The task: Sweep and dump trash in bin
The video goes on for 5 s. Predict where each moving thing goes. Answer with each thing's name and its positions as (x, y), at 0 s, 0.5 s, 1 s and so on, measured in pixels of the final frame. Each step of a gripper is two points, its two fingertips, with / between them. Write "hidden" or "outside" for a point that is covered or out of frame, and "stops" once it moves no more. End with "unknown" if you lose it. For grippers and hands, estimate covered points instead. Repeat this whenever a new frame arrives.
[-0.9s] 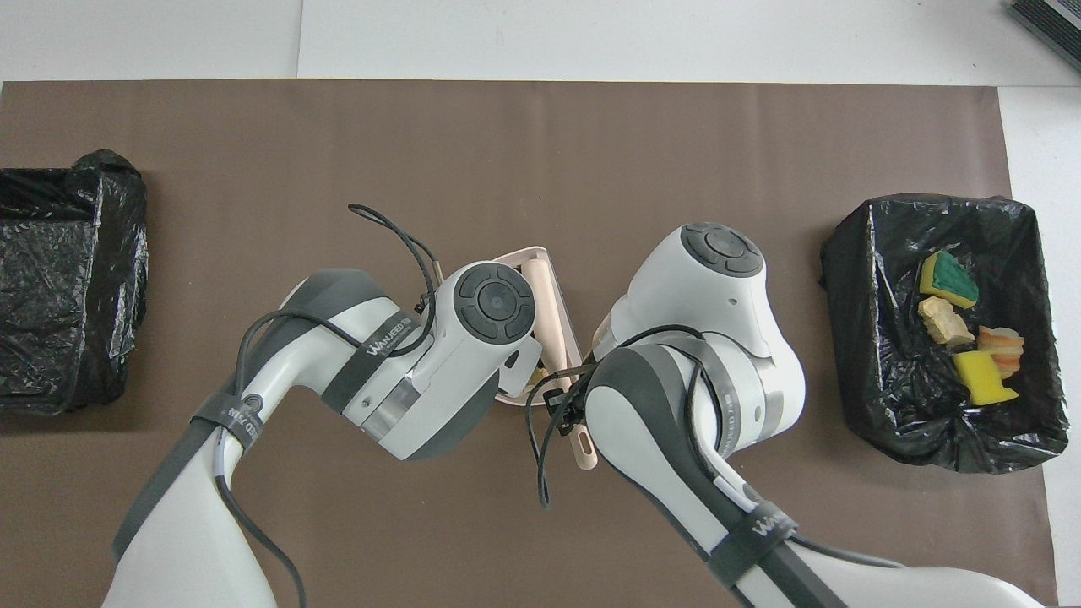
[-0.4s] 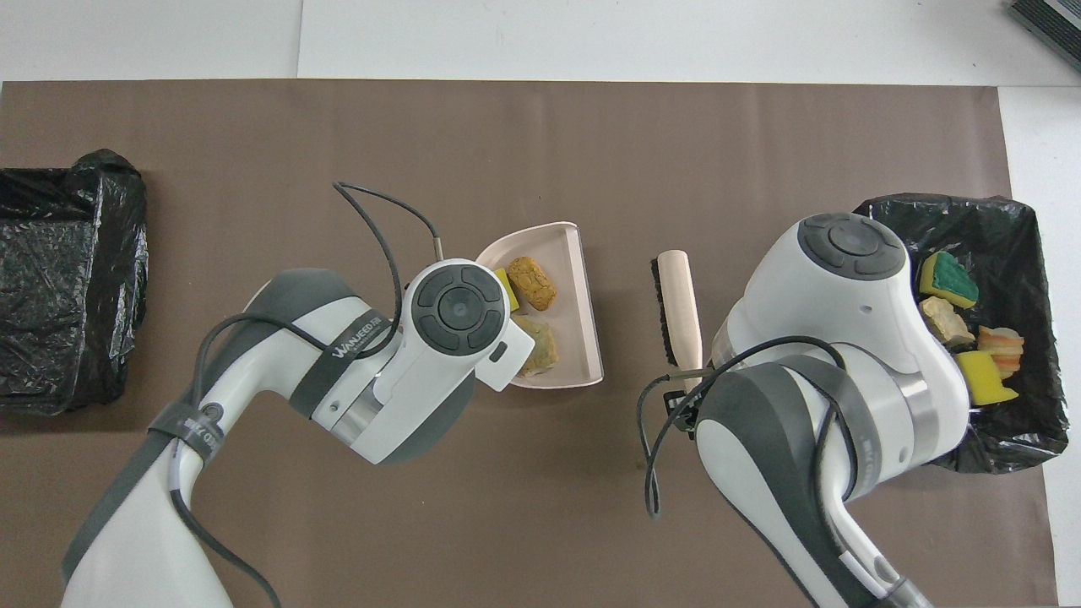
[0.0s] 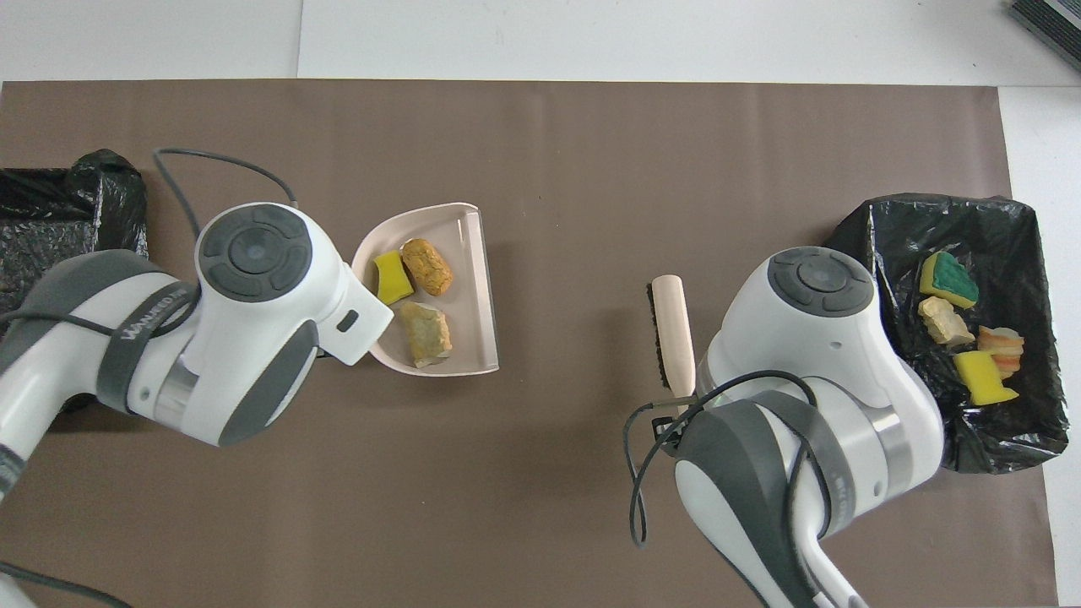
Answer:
pale pink dustpan: (416, 294) (203, 269) (34, 257) (12, 264) (2, 270) hidden hidden hidden hidden (252, 227) (386, 220)
beige hand brush: (682, 388) (579, 422) (540, 443) (537, 444) (535, 446) stops
orange-brown nugget: (426, 265) (216, 241) (30, 226) hidden hidden (66, 248) (69, 246) (71, 245) hidden hidden hidden
yellow sponge piece: (392, 277) (181, 260) (2, 250) hidden hidden hidden (15, 272) (15, 272) hidden hidden hidden
pale bread chunk: (424, 333) (221, 316) (35, 306) hidden hidden hidden (2, 324) (2, 317) hidden hidden hidden
robot's left gripper: (311, 311)/(308, 287) (87, 301)/(82, 275) outside outside outside outside outside outside outside (211, 272)/(197, 252) (352, 284)/(333, 271)
robot's right gripper: (701, 452)/(681, 455) (598, 484)/(579, 486) (553, 496)/(535, 497) (544, 502)/(526, 502) (545, 518)/(526, 519) (545, 511)/(525, 512) (566, 502)/(506, 503) (648, 418)/(580, 409) (709, 359)/(637, 349) (833, 312)/(754, 294) (935, 288)/(852, 259)

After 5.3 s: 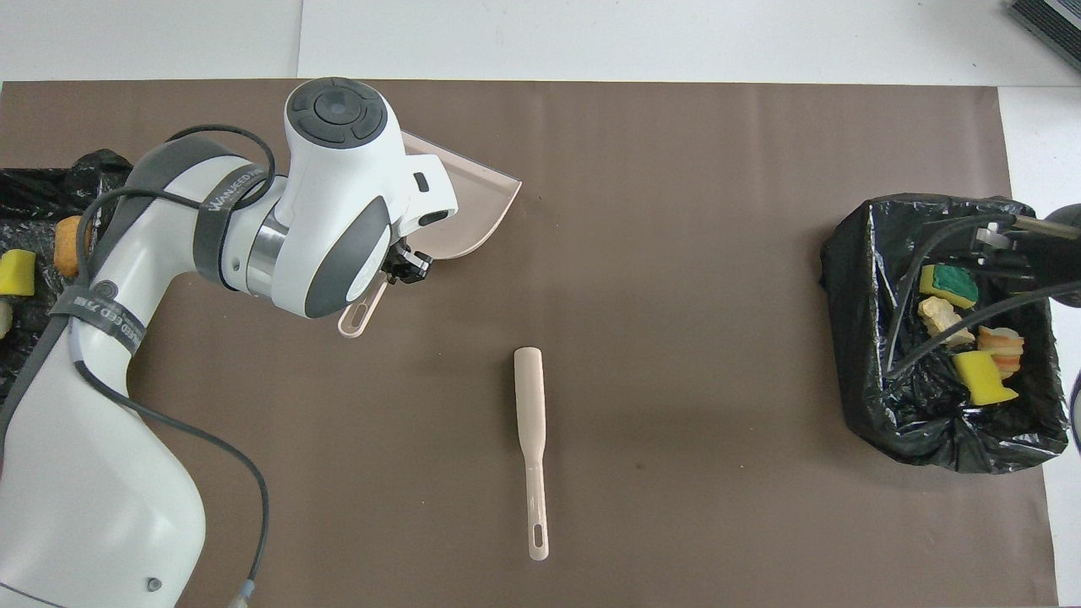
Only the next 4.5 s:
pale pink dustpan: (426, 215) (477, 221) (507, 227) (530, 232) (532, 236) stops
robot's left gripper: (393, 274)/(371, 264) (462, 280)/(439, 273) (508, 279)/(486, 276) (539, 284)/(517, 283) (538, 289)/(516, 288) (546, 285)/(514, 284) (519, 264)/(448, 265) (349, 252)/(264, 257) (123, 284)/(23, 277) (80, 331)/outside
robot's right gripper: (1001, 280)/(913, 253) outside/(978, 267) (1060, 304)/(962, 300) (1066, 307)/(969, 303) (1074, 309)/(978, 303) (1069, 315)/(973, 309) (1057, 331)/(962, 326) (1059, 343)/(963, 339) stops

